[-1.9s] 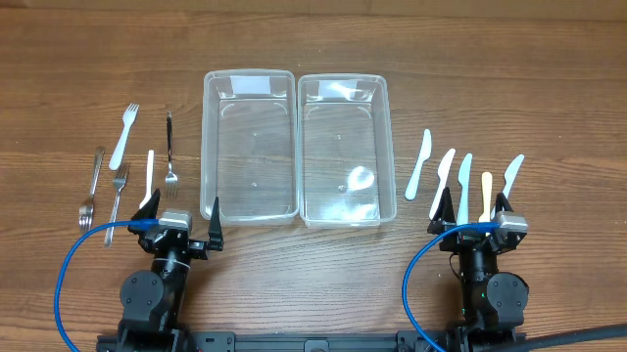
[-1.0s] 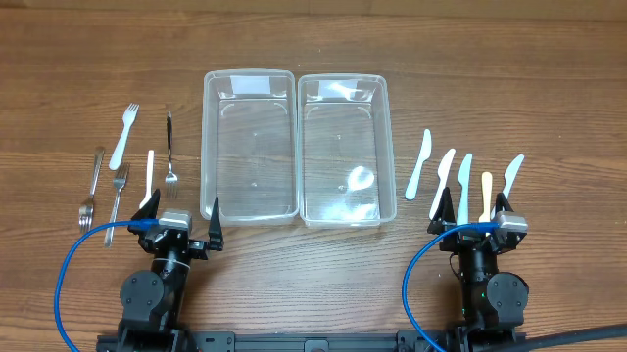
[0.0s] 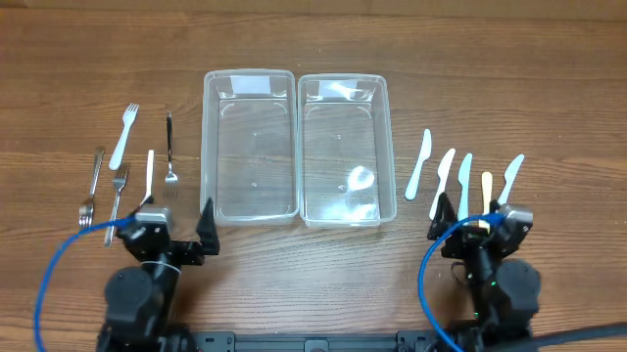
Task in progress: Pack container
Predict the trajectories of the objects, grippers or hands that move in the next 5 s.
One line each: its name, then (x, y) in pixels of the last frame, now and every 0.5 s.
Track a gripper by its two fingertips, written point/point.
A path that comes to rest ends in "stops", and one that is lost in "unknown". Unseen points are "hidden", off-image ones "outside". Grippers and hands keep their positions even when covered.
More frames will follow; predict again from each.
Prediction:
light blue plastic knife: (418, 164) (418, 164) (418, 164) (418, 164) (418, 164) (418, 164) (416, 164) (413, 162) (427, 109) (348, 154) (344, 160)
robot's left gripper: (155, 198)/(209, 201) (134, 175)/(196, 173) stops
robot's right gripper: (442, 196)/(490, 203) (447, 145)/(500, 159) (410, 135)/(452, 155) (403, 147)/(443, 165) (400, 160)/(441, 171) (391, 162)/(432, 171) (407, 164)/(421, 167) (412, 164)/(415, 165) (425, 112)/(428, 113) (345, 151)/(350, 151) (366, 96)/(397, 98)

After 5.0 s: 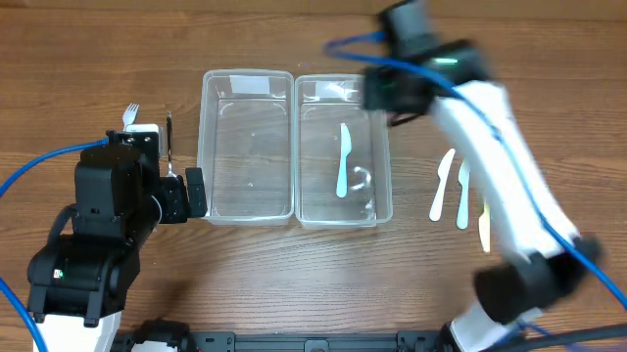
white plastic knife: (442, 184) (442, 184) (442, 184) (442, 184) (442, 184) (440, 181) (439, 179) (445, 161) (411, 162) (367, 170) (341, 174)
robot's right gripper: (366, 96)/(397, 98) (437, 144)/(478, 160) (420, 170)/(458, 183) (418, 171)/(455, 183) (427, 176)/(450, 183) (436, 179)/(443, 181) (436, 178)/(439, 179) (441, 157)/(443, 157) (365, 128)/(366, 128) (342, 162)/(351, 161) (464, 90)/(518, 109)

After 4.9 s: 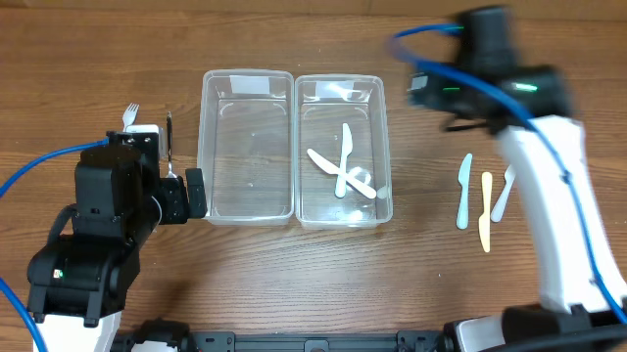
pale teal plastic knife: (464, 191) (464, 191) (464, 191) (464, 191) (464, 191) (463, 189) (420, 155) (360, 130) (352, 169) (354, 181) (355, 182)
robot's right gripper: (417, 85)/(467, 94) (468, 160)/(511, 180) (439, 174)/(480, 188) (436, 184)/(477, 197) (451, 189)/(469, 195) (457, 192)/(463, 194) (449, 189)/(451, 190) (352, 132)/(355, 131) (334, 158)/(356, 153) (434, 92)/(485, 104) (481, 146)/(527, 166)

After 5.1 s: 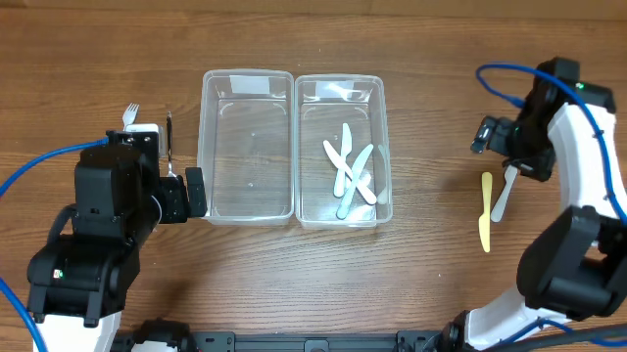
yellow plastic knife: (485, 211) (485, 211) (485, 211) (485, 211) (484, 211) (480, 211) (476, 210) (472, 209) (432, 150) (362, 162) (335, 179)
robot's right gripper: (475, 153)/(519, 173) (460, 176)/(503, 190) (462, 167)/(505, 178) (455, 179)/(497, 188) (466, 180)/(488, 185) (470, 181)/(484, 184) (472, 181)/(482, 183) (473, 181)/(481, 183) (450, 114)/(459, 115) (334, 126)/(342, 125) (323, 133)/(359, 128)

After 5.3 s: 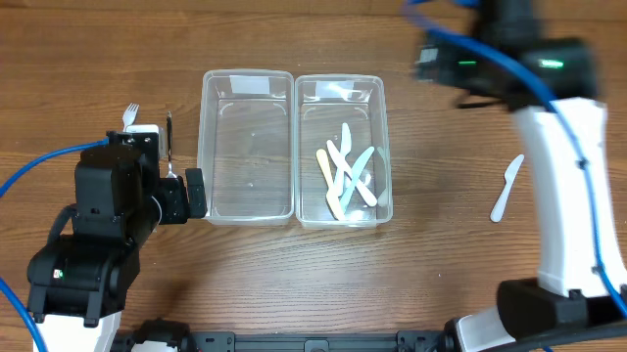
pale grey-blue plastic knife: (506, 188) (506, 188) (506, 188) (506, 188) (506, 188) (506, 188) (506, 187) (506, 186) (510, 137) (386, 109) (335, 137)
robot's right gripper: (427, 59)/(483, 73) (537, 135)/(575, 169) (506, 176)/(543, 205) (488, 184)/(527, 205) (484, 186)/(524, 206) (496, 191)/(511, 199) (501, 192)/(508, 196) (504, 193)/(506, 194) (503, 143)/(505, 144) (358, 112)/(361, 111) (335, 141)/(351, 138)

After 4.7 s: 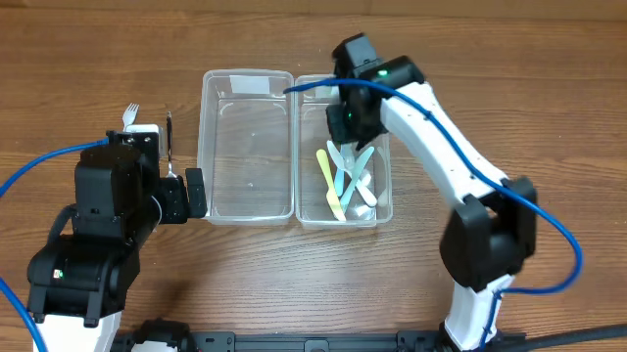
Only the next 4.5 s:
pale grey-blue plastic knife: (346, 130) (328, 142) stops
dark metal fork: (170, 154) (170, 154) (170, 154) (170, 154) (170, 154) (170, 154) (175, 154) (200, 152) (229, 149) (259, 146)
robot's left gripper: (137, 175)/(198, 173) (137, 176)/(198, 174) (124, 177)/(188, 173) (86, 142)/(148, 125) (123, 139)/(172, 128) (160, 160)/(203, 154) (175, 161)/(192, 159) (182, 161)/(182, 161) (180, 97)/(180, 97) (258, 148)/(258, 148)
robot's right gripper: (343, 135)/(345, 134) (336, 139)/(355, 135) (516, 91)/(577, 117) (457, 191)/(505, 213) stops

